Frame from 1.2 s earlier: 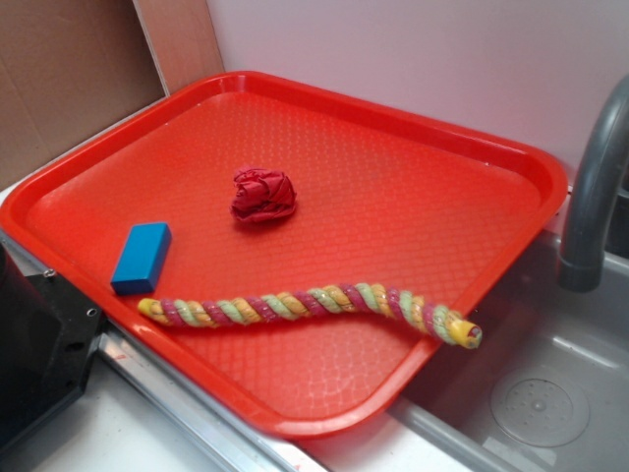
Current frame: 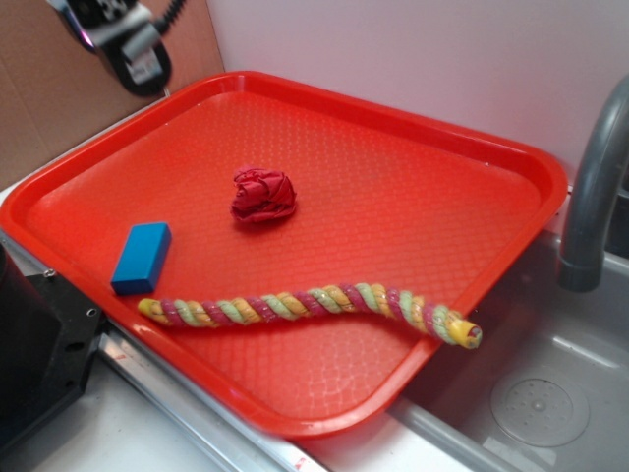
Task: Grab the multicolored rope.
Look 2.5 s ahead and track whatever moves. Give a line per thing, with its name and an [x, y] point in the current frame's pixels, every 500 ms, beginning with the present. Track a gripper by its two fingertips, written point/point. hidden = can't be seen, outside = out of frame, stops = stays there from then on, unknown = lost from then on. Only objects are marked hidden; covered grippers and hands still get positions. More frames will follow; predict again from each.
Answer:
multicolored twisted rope: [313, 303] [313, 303] [313, 303] [305, 278] [297, 254] [291, 234]
robot's right gripper: [136, 63]/[170, 93] [219, 162]/[241, 212] [260, 249]/[278, 314] [277, 298]/[292, 360] [289, 301]/[298, 333] [250, 211]/[259, 232]

